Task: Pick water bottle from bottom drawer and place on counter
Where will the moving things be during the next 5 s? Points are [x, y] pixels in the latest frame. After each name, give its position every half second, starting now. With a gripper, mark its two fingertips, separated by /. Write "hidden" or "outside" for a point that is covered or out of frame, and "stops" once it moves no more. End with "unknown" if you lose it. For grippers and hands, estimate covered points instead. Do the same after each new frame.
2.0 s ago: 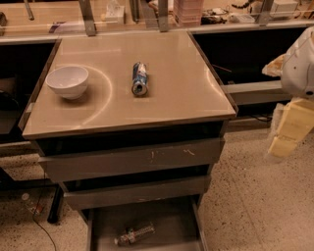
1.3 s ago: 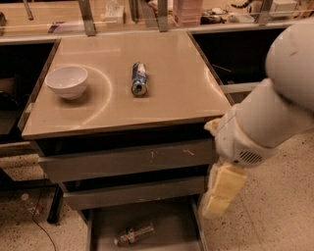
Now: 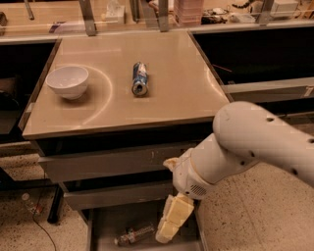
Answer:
yellow two-finger gripper: [165, 163]/[162, 239] [143, 174]/[138, 242] [139, 178]/[133, 245] [139, 189]/[130, 248] [144, 195]/[134, 249] [149, 200]/[140, 249] [155, 203]/[147, 249] [160, 205]/[153, 249] [158, 207]/[154, 249] [152, 208]/[153, 249] [147, 209]/[152, 249]

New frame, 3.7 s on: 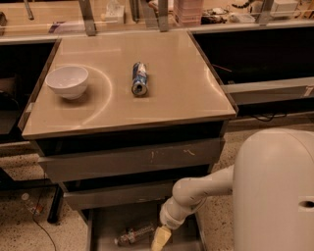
yellow two-finger gripper: [161, 206]/[155, 249] [156, 207]/[154, 249] [150, 208]/[153, 249] [146, 210]/[152, 249] [145, 214]/[151, 249] [145, 217]/[150, 249] [143, 217]/[148, 249] [142, 217]/[147, 249] [138, 221]/[143, 249] [136, 219]/[140, 249] [135, 220]/[139, 249]

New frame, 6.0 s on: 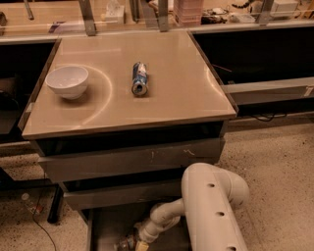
clear plastic water bottle: [135, 241] [136, 242] [136, 244] [137, 246] [137, 246] [141, 240] [142, 238] [144, 236] [148, 233] [155, 235] [159, 239]
yellow two-finger gripper: [135, 226]/[139, 249] [135, 231]/[138, 249] [135, 235]/[137, 249] [136, 239]/[138, 249] [137, 238]/[138, 249] [139, 233]/[139, 248] [139, 231]/[139, 247] [143, 228]/[141, 244] [149, 226]/[144, 240] [159, 229]/[151, 241] [164, 232]/[155, 244]

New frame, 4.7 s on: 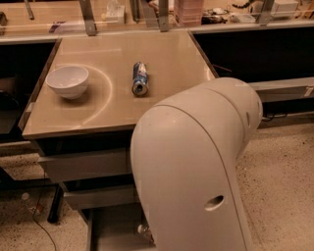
clear plastic water bottle: [159, 239] [163, 238] [177, 235] [194, 230] [200, 228] [205, 225] [207, 221] [204, 220] [202, 219] [197, 205] [192, 190]
yellow two-finger gripper: [164, 232]/[156, 244] [168, 231]/[159, 243] [182, 227]/[169, 240] [201, 221]/[187, 237] [208, 219]/[193, 235] [214, 217]/[197, 234] [216, 212]/[199, 230] [213, 211]/[197, 230] [210, 209]/[194, 229] [206, 194]/[190, 215] [201, 180]/[185, 202]

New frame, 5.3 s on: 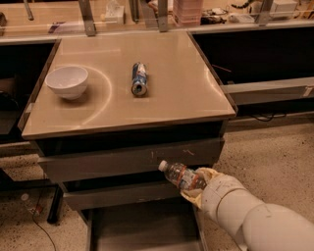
clear plastic water bottle: [189, 180] [198, 157] [208, 134] [205, 100] [203, 97] [193, 68] [188, 55] [187, 55] [187, 63] [186, 72] [186, 78]
yellow two-finger gripper: [198, 171]/[182, 193] [208, 148]/[191, 169] [217, 125]/[199, 146] [217, 90]/[197, 113] [215, 87]/[194, 110] [205, 59]/[186, 81] [199, 48]/[182, 68] [197, 49]/[180, 67] [197, 56]/[181, 73] [196, 64]/[180, 80] [196, 69]/[179, 85]

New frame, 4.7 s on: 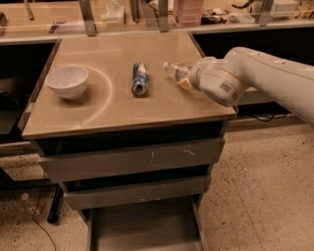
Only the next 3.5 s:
clear plastic water bottle: [185, 76] [187, 78] [187, 76] [192, 77] [198, 78] stops
yellow two-finger gripper: [195, 67]/[179, 83] [196, 69]/[179, 85] [196, 68]/[180, 84] [202, 63]/[180, 84] [212, 51]/[178, 87] [216, 42]/[178, 82] [229, 15]/[180, 68] [229, 2]/[178, 55]

